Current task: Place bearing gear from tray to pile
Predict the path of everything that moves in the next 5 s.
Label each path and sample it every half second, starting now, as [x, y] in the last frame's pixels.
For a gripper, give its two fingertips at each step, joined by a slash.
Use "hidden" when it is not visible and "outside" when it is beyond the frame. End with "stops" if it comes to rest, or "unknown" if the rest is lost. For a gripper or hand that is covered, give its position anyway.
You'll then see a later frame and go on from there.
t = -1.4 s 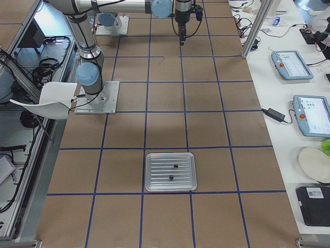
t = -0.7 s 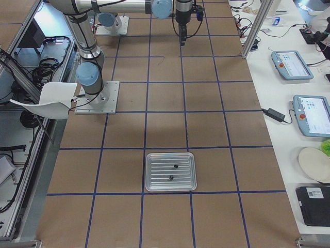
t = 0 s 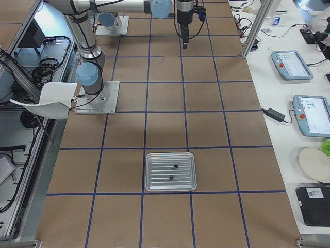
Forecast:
small black bearing gear: [176, 166] [176, 166] [176, 166] [176, 166] hidden hidden hidden hidden [187, 166] [199, 118] [194, 88]
robot's right gripper: [183, 39]/[185, 48] [187, 66]/[190, 77] [186, 101]/[192, 116] [182, 138]/[189, 153] [179, 155]/[187, 170] [177, 157]/[183, 170] [174, 161]/[179, 172] [175, 167]/[176, 170] [178, 162]/[179, 164] [193, 117]/[194, 119] [192, 71]/[192, 73]

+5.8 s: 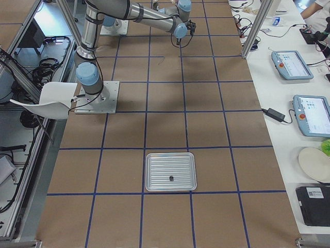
robot's left gripper: outside outside outside [178, 8]/[179, 15] [180, 23]/[180, 31] [181, 33]/[181, 41] [181, 40]/[180, 47] [179, 42]/[178, 49] [179, 44]/[178, 49] [178, 46]/[178, 48] [183, 30]/[182, 32]
robot's right gripper: [178, 43]/[178, 44] [178, 41]/[178, 47] [191, 46]/[191, 56] [198, 75]/[202, 86] [191, 107]/[198, 120] [176, 146]/[182, 162] [165, 170]/[172, 185] [167, 171]/[172, 184] [171, 170]/[176, 181] stops

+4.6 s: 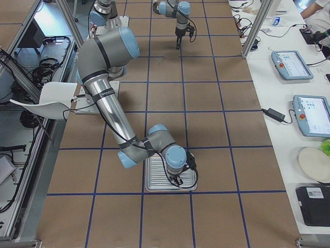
small black bearing gear: hidden hidden hidden hidden [191, 162] [190, 129] [190, 90] [187, 56] [181, 47] [177, 51] [176, 50]
robot's left gripper: [178, 45]/[178, 47] [184, 25]/[183, 27] [185, 4]/[185, 6] outside/[180, 1] [175, 5]/[175, 6] [171, 7]/[171, 9] [170, 8]/[169, 10] [171, 5]/[170, 10] outside/[178, 2] outside/[183, 3] [186, 4]/[187, 10]
robot's right gripper: [171, 171]/[176, 181] [171, 172]/[175, 180] [172, 174]/[174, 178] [171, 175]/[173, 179] [180, 161]/[182, 165] [193, 118]/[195, 122] [194, 82]/[195, 85] [188, 53]/[188, 55] [182, 40]/[182, 42] [183, 36]/[182, 42] [191, 31]/[190, 41]

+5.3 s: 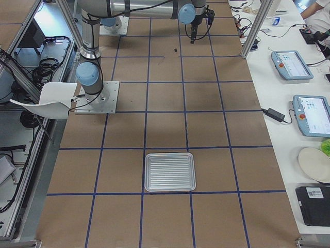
small black bearing gear: [176, 50] [176, 50] [176, 50] [176, 50] [176, 50] [176, 50] [177, 46] [181, 38] hidden hidden hidden
robot's left gripper: [187, 9]/[187, 16] [186, 21]/[184, 28] [182, 33]/[178, 40] [181, 43]/[176, 49] [179, 46]/[176, 51] [178, 47]/[175, 51] [177, 49]/[176, 50] [181, 40]/[180, 41] [187, 14]/[187, 15] [183, 2]/[183, 3] [178, 2]/[178, 3]
robot's right gripper: [193, 33]/[192, 43] [189, 33]/[188, 43] [187, 31]/[187, 41] [188, 30]/[188, 40] [188, 30]/[188, 40] [188, 30]/[188, 40] [188, 30]/[189, 40] [188, 30]/[189, 40] [186, 33]/[187, 43] [187, 28]/[186, 38] [187, 21]/[186, 32]

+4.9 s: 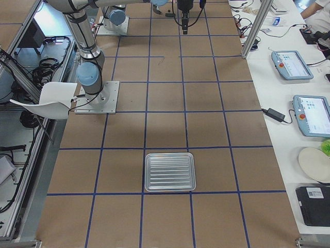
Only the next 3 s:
robot's left gripper: [179, 1]/[179, 2] [174, 4]/[174, 4] [171, 8]/[171, 9] [170, 8]/[170, 9] [171, 6]/[171, 10] stops
robot's right gripper: [186, 23]/[185, 34] [186, 17]/[185, 28] [183, 14]/[182, 25] [176, 22]/[176, 33] [179, 23]/[178, 34] stops

